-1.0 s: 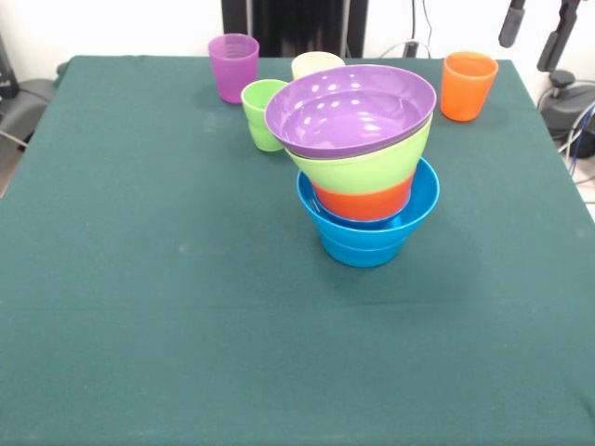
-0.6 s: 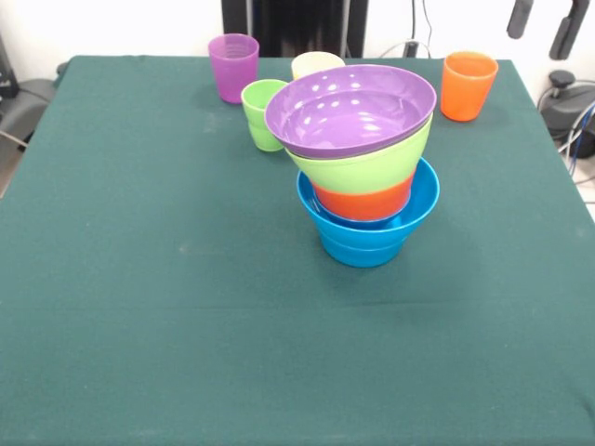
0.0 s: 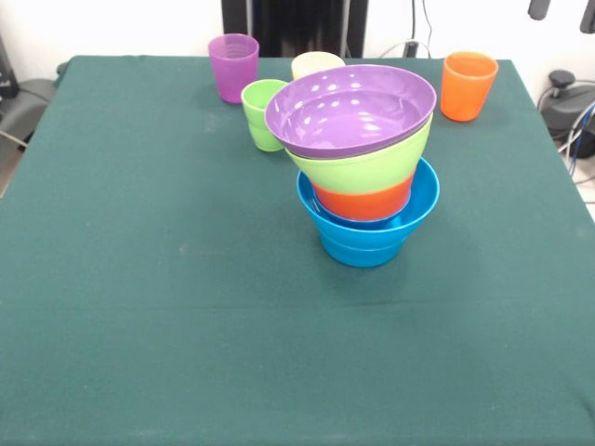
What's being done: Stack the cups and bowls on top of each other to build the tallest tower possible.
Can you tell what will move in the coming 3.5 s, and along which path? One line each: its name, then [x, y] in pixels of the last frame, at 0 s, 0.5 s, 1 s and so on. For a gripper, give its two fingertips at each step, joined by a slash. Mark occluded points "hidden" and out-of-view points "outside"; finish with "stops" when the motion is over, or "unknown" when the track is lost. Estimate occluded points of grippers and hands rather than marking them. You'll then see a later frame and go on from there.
gripper: [590, 26]/[549, 16] [591, 34]/[550, 26] [548, 54]/[513, 44] [516, 80]/[486, 70] [499, 105]/[475, 93] [507, 108]/[485, 95] [514, 107]/[493, 93] [515, 105]/[495, 91]

